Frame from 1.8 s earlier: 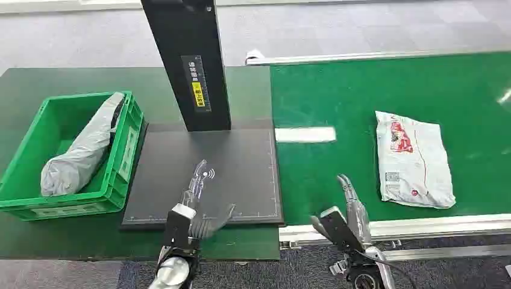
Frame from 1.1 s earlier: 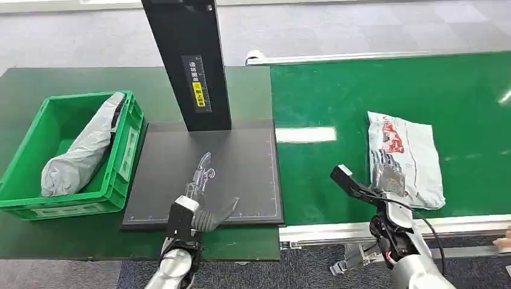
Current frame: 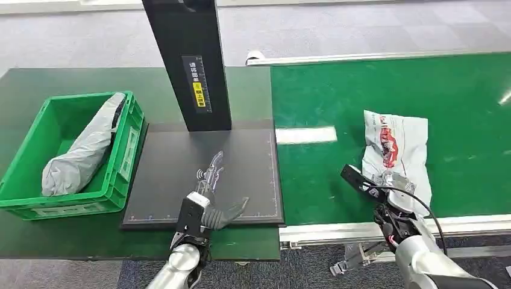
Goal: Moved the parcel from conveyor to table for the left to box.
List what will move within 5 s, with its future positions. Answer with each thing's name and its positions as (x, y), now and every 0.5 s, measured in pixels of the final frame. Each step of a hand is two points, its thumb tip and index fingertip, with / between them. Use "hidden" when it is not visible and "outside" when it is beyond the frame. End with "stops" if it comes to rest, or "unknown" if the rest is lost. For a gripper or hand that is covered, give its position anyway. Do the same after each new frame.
white parcel with red print: (396, 163) (393, 162) (362, 160) (324, 156) (286, 153) (278, 150) (270, 147) (266, 147) (266, 154) (262, 159) (261, 160)
left robot hand: (247, 198)/(221, 152) (239, 193)/(211, 148) (225, 187)/(192, 144) (209, 181)/(170, 140) (192, 175)/(149, 136) (195, 169)/(152, 131) (197, 164)/(155, 127) (198, 160)/(156, 126) (182, 156)/(136, 130) (172, 155)/(125, 135) (189, 162)/(145, 131)
right robot hand: (375, 185)/(382, 172) (370, 179)/(379, 168) (344, 172)/(349, 158) (312, 166)/(312, 148) (280, 160)/(275, 137) (264, 148)/(259, 127) (248, 137)/(244, 116) (235, 129)/(230, 109) (223, 129)/(214, 112) (215, 121)/(206, 102) (256, 136)/(271, 93)

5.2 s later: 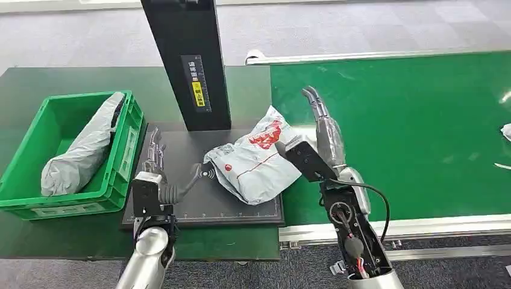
white parcel with red print: (260, 160) (261, 160) (261, 160) (262, 159) (263, 158) (264, 156) (265, 156) (268, 155) (220, 135) (172, 116) (130, 107)
large white parcel with black logo: (508, 133) (505, 134) (503, 137) (501, 139) (500, 141) (498, 144) (496, 145) (493, 148) (491, 150) (489, 152) (488, 153)
left robot hand: (198, 165)/(157, 128) (232, 192)/(205, 136) (285, 203)/(271, 144) (280, 197)/(275, 148) (275, 191)/(279, 152) (270, 185)/(283, 156) (265, 184)/(279, 158) (259, 184)/(262, 172) (216, 148)/(213, 128) (172, 112)/(164, 85) (132, 97)/(120, 74)
right robot hand: (278, 144)/(304, 89) (307, 167)/(346, 121) (323, 188)/(363, 146) (325, 187)/(368, 145) (327, 186)/(372, 144) (329, 185)/(377, 143) (333, 186)/(382, 144) (336, 182)/(391, 139) (345, 187)/(404, 147) (354, 192)/(416, 156) (361, 199)/(427, 164)

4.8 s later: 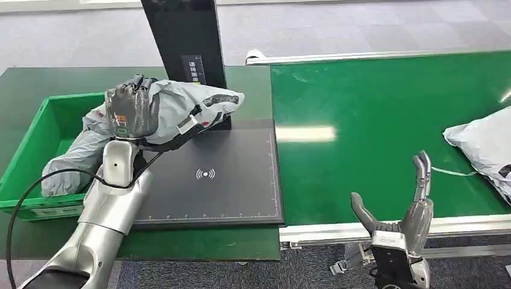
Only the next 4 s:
white parcel with red print: (160, 111) (86, 102) (50, 113) (51, 123) (53, 133) (55, 142) (58, 150) stops
large white parcel with black logo: (489, 152) (486, 154) (484, 154) (482, 154) (479, 154) (476, 155) (472, 155) (467, 155) (463, 155)
left robot hand: (160, 102)/(152, 79) (89, 89)/(73, 67) (43, 91)/(21, 65) (48, 94)/(29, 57) (56, 96)/(39, 50) (85, 96)/(56, 57) (114, 103)/(79, 70) (144, 139)/(126, 107) (175, 171)/(157, 143)
right robot hand: (354, 194)/(416, 156) (372, 208)/(444, 175) (370, 208)/(440, 175) (371, 205)/(441, 172) (371, 202)/(442, 170) (368, 203)/(436, 170) (365, 203)/(430, 169) (359, 198)/(420, 163) (349, 197)/(402, 159)

